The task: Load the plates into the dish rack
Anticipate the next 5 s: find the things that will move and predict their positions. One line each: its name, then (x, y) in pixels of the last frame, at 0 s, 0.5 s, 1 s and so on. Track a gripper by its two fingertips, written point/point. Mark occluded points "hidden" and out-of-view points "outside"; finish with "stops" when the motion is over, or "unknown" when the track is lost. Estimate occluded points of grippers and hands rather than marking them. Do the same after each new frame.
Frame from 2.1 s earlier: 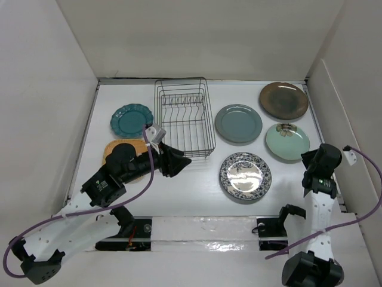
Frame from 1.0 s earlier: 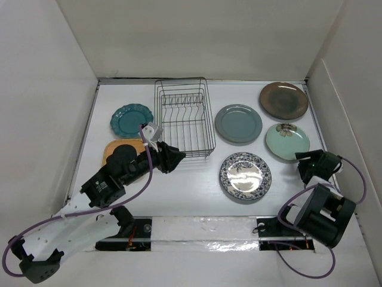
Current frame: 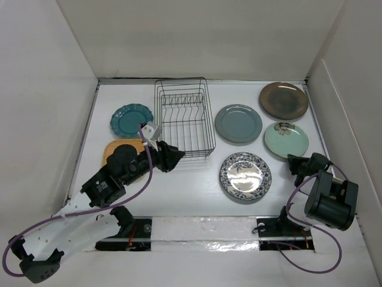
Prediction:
light green flower plate: (286, 141) (309, 133) (253, 83) (210, 74) (206, 89) (203, 93) (200, 96) (198, 99) stops
robot's left gripper: (178, 148)/(184, 152) (178, 148)/(184, 151) (171, 142)/(178, 145) (170, 141)/(177, 142) (167, 140)/(175, 141) stops
robot's right gripper: (289, 156)/(289, 156) (311, 156)/(311, 156) (260, 83)/(260, 83) (221, 76)/(221, 76) (220, 87)/(220, 87) (214, 91)/(214, 91) (207, 93)/(207, 93) (200, 97)/(206, 97) (211, 86)/(223, 88) (259, 127)/(269, 135) (252, 130)/(257, 138)

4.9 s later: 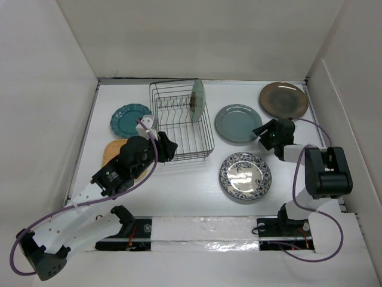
plain grey-blue plate: (238, 124) (238, 124) (237, 122) (242, 122) (243, 109) (227, 72) (200, 76) (196, 86) (194, 98) stops
robot's right gripper: (254, 130)/(260, 138) (251, 131)/(253, 136) (252, 133)/(252, 134) (257, 125)/(257, 125) (266, 116)/(266, 116) (254, 63)/(254, 63) (208, 54)/(208, 54) (202, 63)/(202, 63) (197, 82)/(197, 82) (192, 79)/(209, 80) (280, 83)/(280, 83)

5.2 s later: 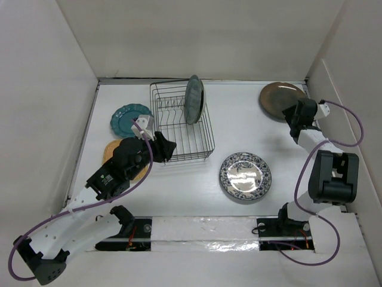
blue and white floral plate: (245, 176) (245, 176) (245, 176) (241, 174) (235, 171) (240, 162) (247, 154) (254, 143) (241, 109) (198, 64) (191, 77)
robot's left gripper: (166, 142)/(175, 143) (167, 142)/(176, 143) (167, 142)/(176, 143) (167, 142)/(176, 143) (166, 142)/(175, 143) (167, 142)/(176, 143) (168, 142)/(177, 144) (166, 141)/(175, 142) (164, 139)/(173, 140) (155, 136)/(158, 136) (148, 135)/(154, 135)
robot's right gripper: (287, 109)/(291, 118) (287, 119)/(288, 128) (281, 128)/(284, 135) (256, 152)/(267, 162) (252, 162)/(262, 170) (262, 163)/(263, 164) (263, 157)/(269, 163) (269, 154)/(269, 154) (276, 102)/(276, 102) (214, 59)/(214, 59) (199, 71)/(199, 71)

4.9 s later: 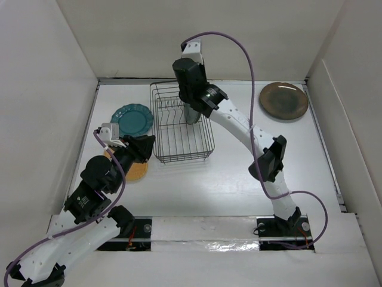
blue and white floral plate: (192, 75) (187, 84) (184, 94) (186, 99) (188, 103) stops
robot's left gripper: (148, 135)/(155, 135) (147, 135)/(154, 135) (147, 135)/(154, 135) (148, 135)/(154, 135) (154, 135)/(161, 135) (148, 114)/(149, 113) (107, 114)/(114, 104) (105, 125)/(112, 118) (109, 128)/(115, 123) (112, 123)/(115, 120) (115, 123)/(117, 121)
robot's right gripper: (201, 69)/(201, 69) (192, 78)/(192, 78) (189, 88)/(189, 88) (194, 98)/(194, 98) (182, 95)/(200, 94) (227, 110)/(227, 110) (238, 125)/(238, 125) (246, 121)/(246, 121) stops

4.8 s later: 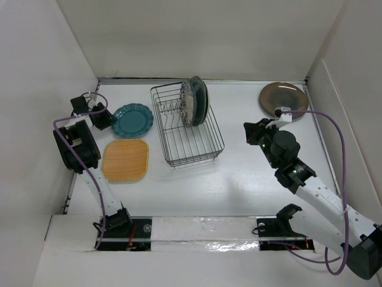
teal scalloped plate: (132, 121) (135, 122) (130, 117) (124, 109) (120, 99) (133, 89) (155, 102) (159, 115) (167, 124) (190, 103) hidden
robot's left gripper: (112, 123)/(117, 119) (117, 124)/(119, 122) (111, 113)/(112, 112) (108, 111)/(109, 110) (98, 98)/(99, 96) (105, 83)/(107, 82) (127, 90)/(128, 89) (134, 105)/(134, 105) (132, 113)/(138, 110) (149, 114)/(152, 114) (169, 133)/(171, 134)
robot's right gripper: (245, 122)/(245, 122) (246, 122)/(246, 122) (243, 123)/(243, 123) (237, 126)/(237, 126) (227, 129)/(229, 129) (202, 122)/(215, 119) (176, 123)/(186, 120) (175, 117)/(176, 117) (183, 122)/(184, 122) (202, 104)/(204, 105) (195, 89)/(197, 89)

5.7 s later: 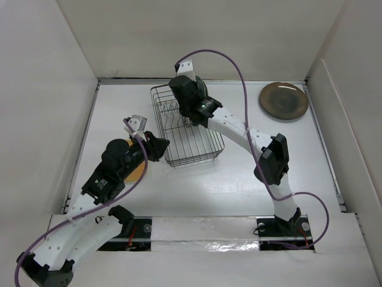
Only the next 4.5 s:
square woven orange plate: (125, 160) (125, 160) (125, 160) (125, 160) (125, 160) (125, 160) (125, 160) (125, 158) (127, 155) (129, 133)
robot's left gripper: (165, 139)/(169, 140) (162, 139)/(169, 140) (162, 138)/(169, 140) (153, 134)/(161, 134) (131, 143)/(137, 138) (126, 158)/(139, 143) (118, 176)/(131, 158) (124, 182)/(136, 163) (126, 176)/(137, 158) (123, 155)/(132, 140)
robot's right gripper: (190, 89)/(192, 89) (187, 99)/(189, 98) (185, 105)/(188, 104) (177, 94)/(197, 91) (230, 113)/(230, 113) (234, 120)/(235, 120) (233, 121)/(234, 120) (234, 121)/(236, 121) (233, 121)/(234, 121) (230, 123)/(231, 123)

